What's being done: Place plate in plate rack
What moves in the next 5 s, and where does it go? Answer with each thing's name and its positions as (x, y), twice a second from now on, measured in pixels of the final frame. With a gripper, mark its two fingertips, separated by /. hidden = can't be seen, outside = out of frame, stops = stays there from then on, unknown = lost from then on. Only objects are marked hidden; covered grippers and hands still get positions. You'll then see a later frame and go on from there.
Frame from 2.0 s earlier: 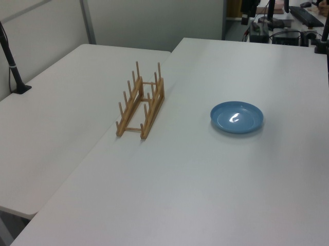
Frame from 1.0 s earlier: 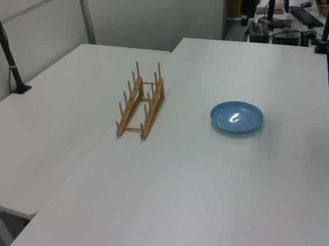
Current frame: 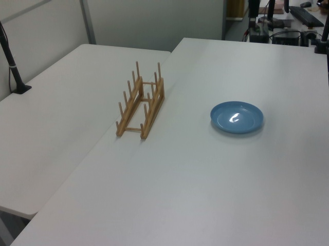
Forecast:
blue plate: (237, 117) (237, 117) (237, 117) (237, 117) (236, 117) (226, 114) (217, 99) (205, 72) (189, 48) (169, 40) (148, 39)
gripper: (251, 17)/(251, 27) (255, 39)/(257, 50) (240, 72)/(239, 85) (237, 95)/(234, 107) (234, 103)/(232, 110) (232, 104)/(231, 106) (223, 79)/(223, 80) (218, 55)/(217, 55) (212, 28)/(211, 29) (192, 30)/(190, 31) (172, 34)/(170, 34)

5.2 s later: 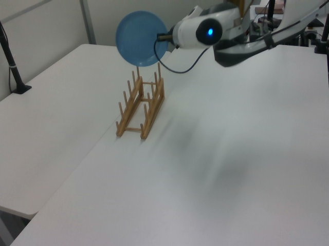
blue plate: (142, 38) (137, 54) (137, 59) (140, 55) (142, 57) (142, 65) (142, 71) (144, 74) stops
gripper: (166, 37)/(165, 37) (161, 51)/(160, 52) (161, 56)/(160, 56) (165, 52)/(164, 52) (166, 55)/(165, 55) (167, 61)/(165, 62) (172, 63)/(161, 65) (183, 51)/(161, 51) (195, 43)/(172, 45) (234, 32)/(214, 40) (250, 28)/(238, 39)

